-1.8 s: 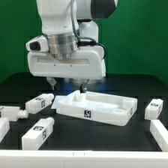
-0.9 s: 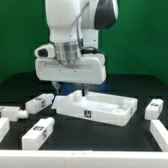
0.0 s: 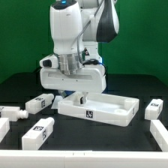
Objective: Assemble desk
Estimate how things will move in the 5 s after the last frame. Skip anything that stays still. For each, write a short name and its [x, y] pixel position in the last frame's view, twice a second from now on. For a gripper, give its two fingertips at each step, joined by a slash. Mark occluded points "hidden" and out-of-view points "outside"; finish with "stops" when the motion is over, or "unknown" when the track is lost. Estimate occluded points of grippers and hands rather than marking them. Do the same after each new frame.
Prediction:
white square tabletop: [99, 108] [105, 107] [104, 103] [104, 97] [105, 97] [107, 102] [109, 110] [107, 127] [114, 135] [112, 139] [112, 139]
gripper: [66, 102]/[82, 103] [72, 101]/[74, 101] [66, 98]/[67, 98] [65, 97]/[66, 97] [63, 97]/[65, 97] [61, 107]/[63, 107] [63, 110]/[65, 109] [56, 129]/[58, 128] [62, 137]/[65, 136] [63, 140]/[65, 140] [54, 141]/[76, 139]

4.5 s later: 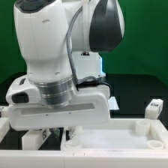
gripper: [63, 140]/[65, 140] [54, 141]/[76, 139] [75, 107]/[104, 107] [81, 108]/[109, 107] [107, 100]/[135, 101] [130, 103]/[156, 107] [132, 103]/[158, 107] [147, 106]/outside [146, 105]/outside [146, 109]/outside [150, 110]/[164, 112]

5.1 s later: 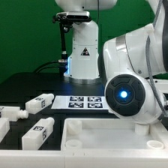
white table leg: hidden [160, 98] [166, 95] hidden [163, 79] [164, 85] [164, 92] [154, 98] [155, 102] [157, 108] [159, 114]
gripper: [150, 110]/[164, 112] [153, 97]/[164, 98] [160, 93]/outside outside [157, 56]/outside [158, 58]/outside [154, 65]/outside [146, 70]/[159, 68] [142, 72]/[155, 71] [156, 82]/outside [150, 86]/[164, 84]

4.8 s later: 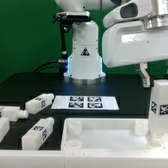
white table leg: [160, 112] [159, 115] [159, 118] stops
gripper: [153, 86]/[166, 84] [150, 89]/[164, 87] [150, 94]/[164, 92] [152, 94]/[166, 92] [147, 96]/outside [143, 105]/outside [150, 103]/[166, 101] [155, 101]/outside [158, 101]/outside [146, 98]/outside [146, 104]/outside

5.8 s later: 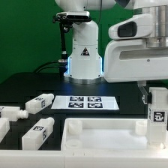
gripper: [151, 103]/[166, 102] [149, 102]/[162, 104] [144, 101]/outside [143, 104]/outside [154, 103]/outside [154, 100]/outside [158, 100]/outside [153, 100]/outside [146, 102]/outside [153, 103]/outside [153, 102]/[166, 103]

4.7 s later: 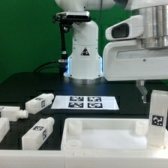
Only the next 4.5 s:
gripper: [153, 102]/outside [154, 101]/[166, 103] [156, 101]/[166, 104] [146, 100]/outside [146, 103]/outside [154, 102]/outside [150, 100]/[164, 101] [156, 98]/[161, 101] [150, 99]/outside [143, 102]/outside

